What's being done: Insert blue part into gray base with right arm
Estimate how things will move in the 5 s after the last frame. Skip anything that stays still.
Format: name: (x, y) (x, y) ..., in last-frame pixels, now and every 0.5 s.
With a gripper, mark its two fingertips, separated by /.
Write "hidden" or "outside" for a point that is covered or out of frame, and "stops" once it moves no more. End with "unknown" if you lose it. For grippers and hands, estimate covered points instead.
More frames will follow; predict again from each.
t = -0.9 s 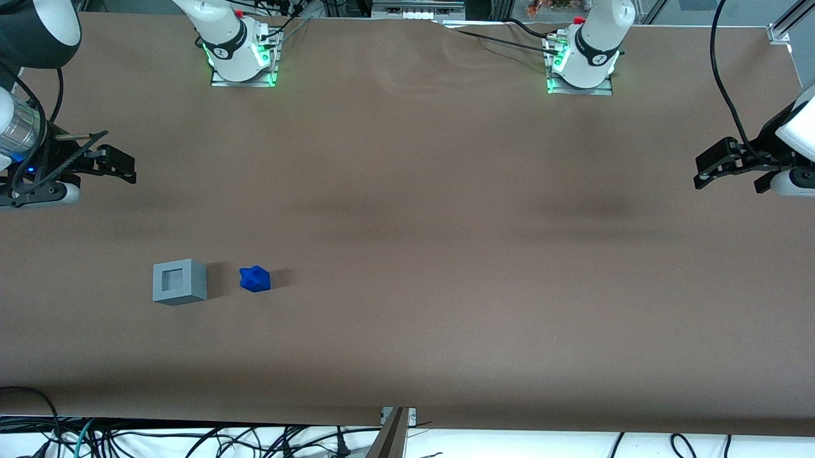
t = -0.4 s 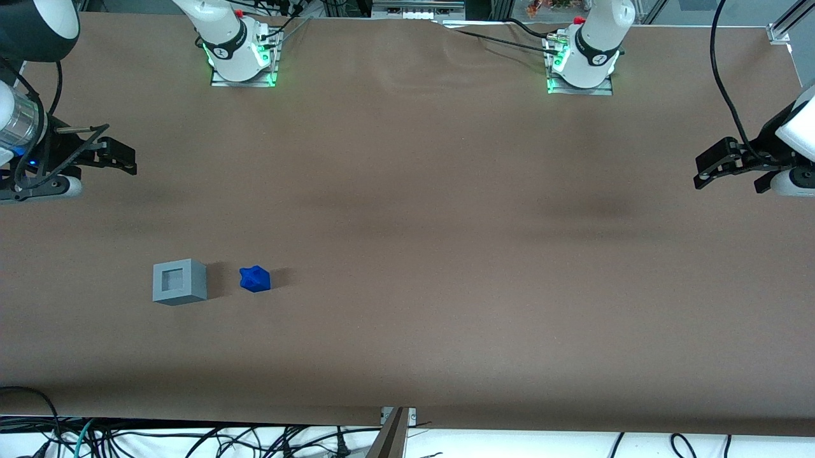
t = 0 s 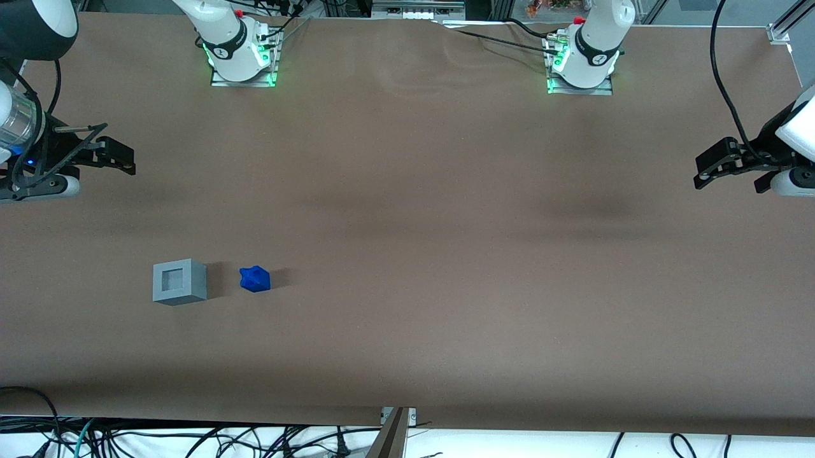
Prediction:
blue part: (255, 279) (255, 279) (255, 279) (255, 279) (255, 279) (255, 279) (255, 279) (255, 279) (255, 279) (244, 275) (193, 267)
gripper: (80, 176)/(131, 171) (80, 176)/(131, 171) (80, 177)/(131, 171) (80, 178)/(131, 170) (80, 179)/(131, 172) (135, 216)/(180, 213) (201, 262)/(237, 258) (231, 281)/(266, 273) (244, 285)/(272, 278) (242, 284)/(260, 280) (169, 270)/(190, 265)

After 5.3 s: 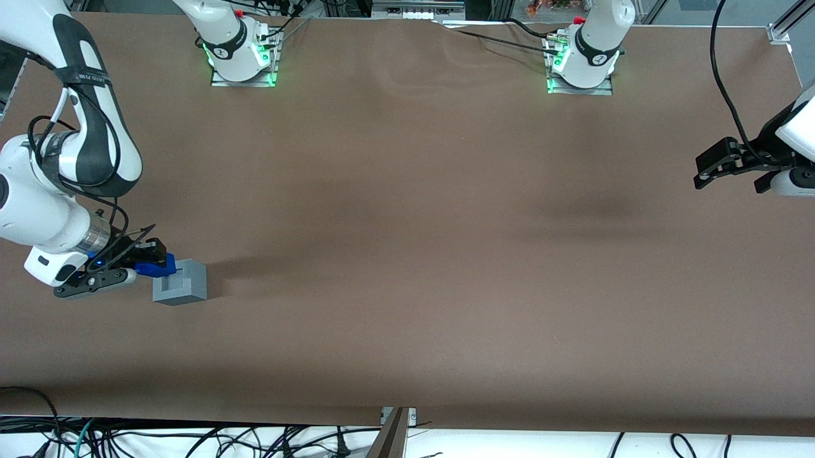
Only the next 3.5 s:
blue part: (155, 265) (158, 271) (161, 276) stops
gripper: (143, 270)/(164, 265) (147, 277)/(167, 271) (150, 282)/(170, 277) (152, 284)/(172, 279) (154, 288)/(174, 283) (146, 291)/(172, 285) (112, 272)/(154, 264) (76, 188)/(126, 184)

